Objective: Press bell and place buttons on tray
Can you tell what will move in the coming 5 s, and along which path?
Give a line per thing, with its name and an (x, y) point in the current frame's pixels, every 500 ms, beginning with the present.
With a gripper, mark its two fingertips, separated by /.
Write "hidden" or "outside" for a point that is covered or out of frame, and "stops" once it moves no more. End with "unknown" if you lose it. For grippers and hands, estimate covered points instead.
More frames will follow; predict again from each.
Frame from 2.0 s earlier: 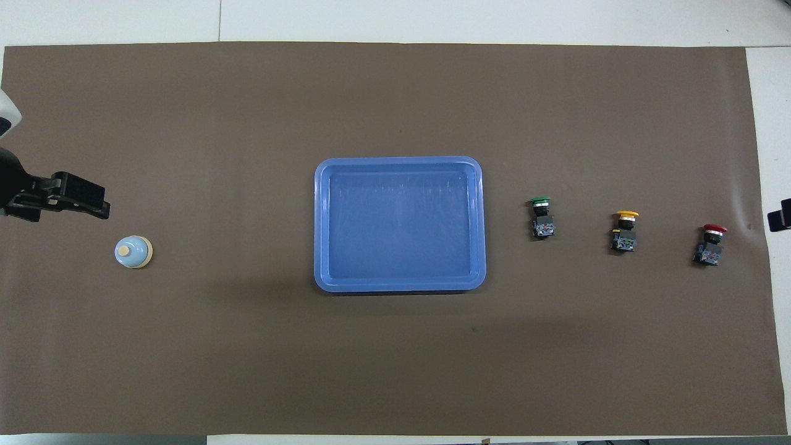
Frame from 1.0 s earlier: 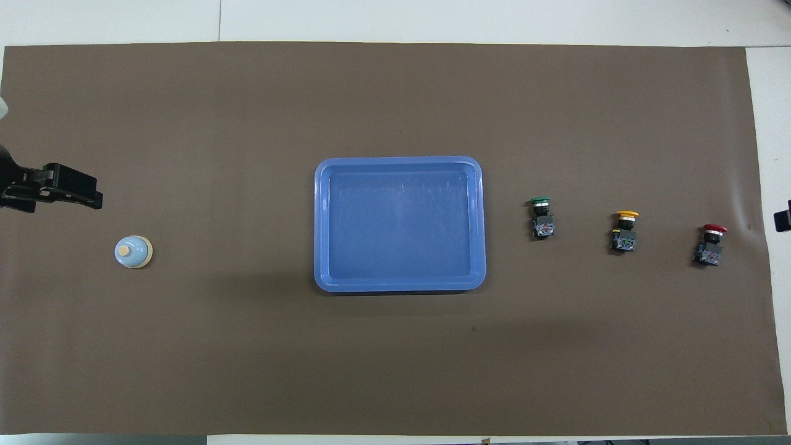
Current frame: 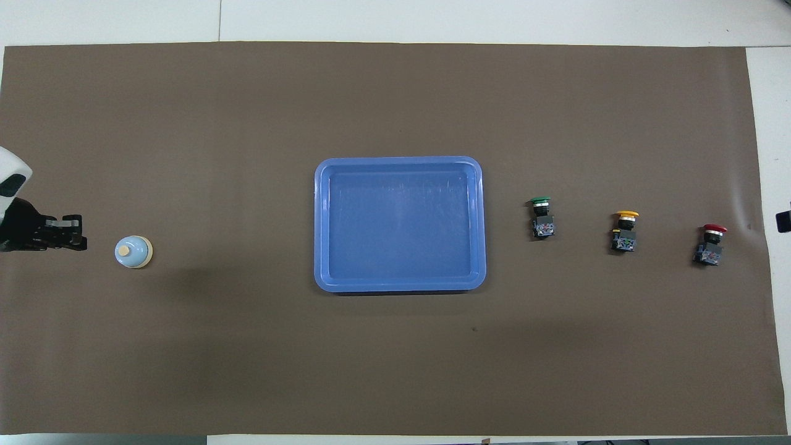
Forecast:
robot's left gripper: (78, 243)/(78, 243) (114, 252)/(114, 252) (112, 249)/(111, 249) (120, 250)/(120, 250) (117, 247)/(117, 247) (57, 227)/(50, 228) (94, 233)/(38, 239) (110, 233)/(42, 240) (103, 233)/(37, 240) stops
robot's right gripper: outside/(788, 222) outside/(790, 222) outside outside outside/(788, 222) (785, 198)/(712, 197) (643, 174)/(586, 173) (572, 166)/(524, 166) (563, 195)/(519, 194) (564, 206)/(521, 204) (560, 216)/(522, 214)

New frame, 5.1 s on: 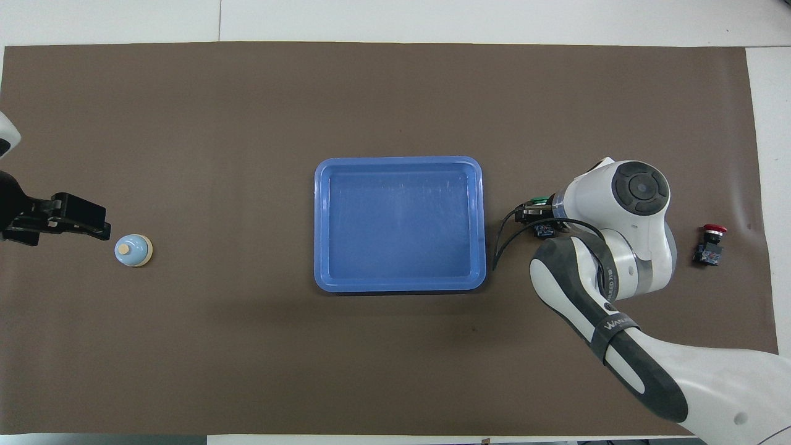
green-capped push button: (541, 219) (538, 215) (515, 206) (452, 217) (440, 225) (445, 227) stops
robot's right gripper: (559, 216)/(523, 214) (545, 216)/(527, 215) (528, 199)/(507, 198) (461, 217)/(441, 217) (452, 226)/(434, 225) (459, 227)/(432, 223) (547, 207)/(500, 190) (636, 208)/(591, 190) (642, 217)/(600, 203) (641, 226)/(601, 218) (629, 226)/(611, 223)

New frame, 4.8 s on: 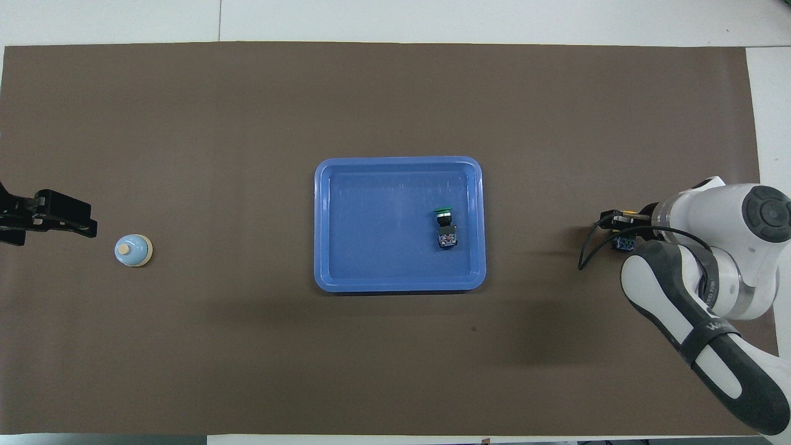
yellow-capped push button: (624, 231) (594, 211) (496, 206) hidden hidden hidden (405, 230) stops
robot's right gripper: (630, 227)/(610, 223) (628, 216)/(609, 212) (504, 199)/(482, 198) (419, 213)/(400, 217) (413, 221)/(395, 224) (442, 223)/(397, 225) (604, 188)/(550, 175) (711, 206)/(661, 192) (750, 233)/(703, 219) (732, 244)/(688, 232) (711, 246)/(692, 241)

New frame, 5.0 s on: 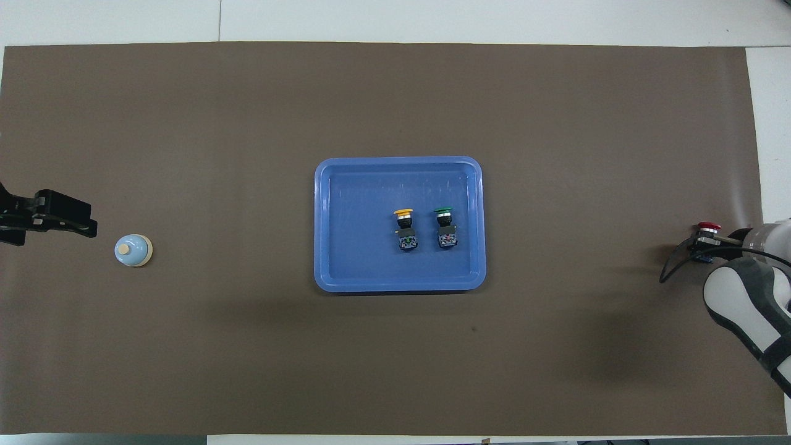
red-capped push button: (706, 242) (696, 222) (530, 186) (426, 220) hidden hidden hidden (361, 240) stops
robot's right gripper: (712, 246)/(693, 241) (691, 214)/(669, 209) (530, 194)/(506, 190) (417, 234)/(395, 235) (384, 235)/(365, 237) (375, 238)/(356, 241) (384, 239)/(346, 241) (450, 196)/(401, 187) (598, 166)/(541, 156) (748, 190)/(687, 187) outside/(738, 221)

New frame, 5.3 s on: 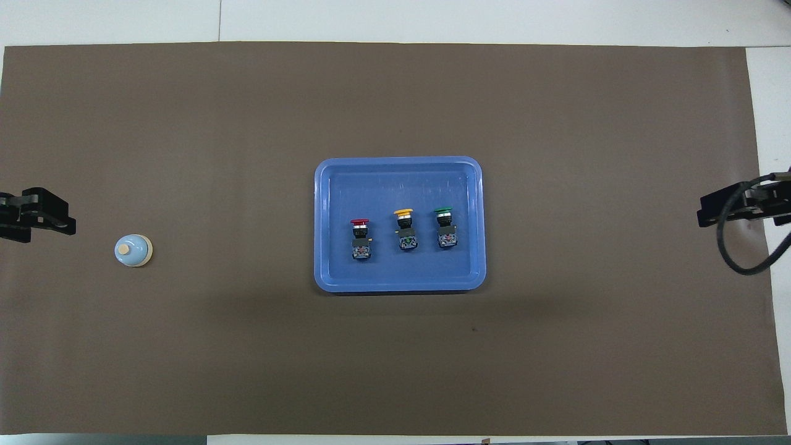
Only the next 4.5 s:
robot's left gripper: (67, 228)/(23, 237) (84, 234)/(83, 234) (111, 247)/(110, 247) (113, 248)/(113, 248) (116, 249)/(116, 249) (115, 249)/(114, 249) (73, 229)/(37, 235) (79, 237)/(14, 241) (84, 211)/(21, 215) (90, 204)/(27, 207)

